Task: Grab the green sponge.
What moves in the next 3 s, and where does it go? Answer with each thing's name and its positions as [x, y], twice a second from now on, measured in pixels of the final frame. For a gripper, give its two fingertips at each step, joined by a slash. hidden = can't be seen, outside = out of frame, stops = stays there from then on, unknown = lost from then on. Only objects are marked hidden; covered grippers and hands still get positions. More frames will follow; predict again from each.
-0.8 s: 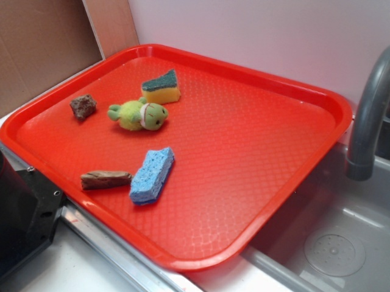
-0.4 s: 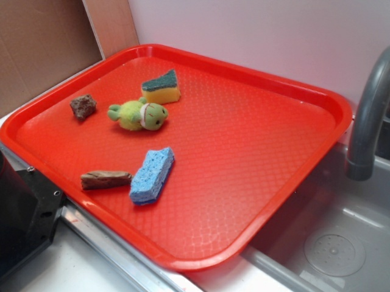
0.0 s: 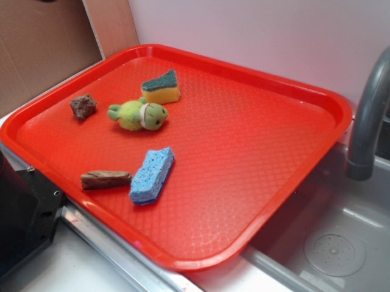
green and yellow sponge: [161, 88] [161, 88] [161, 88] [157, 89] [142, 64] [123, 33] [112, 15]
robot's right gripper: outside [91, 18]/[131, 22] [141, 59]/[177, 66] [146, 90]/[179, 101] [148, 89]/[170, 96] [141, 54]/[163, 59] [98, 19]/[123, 20]

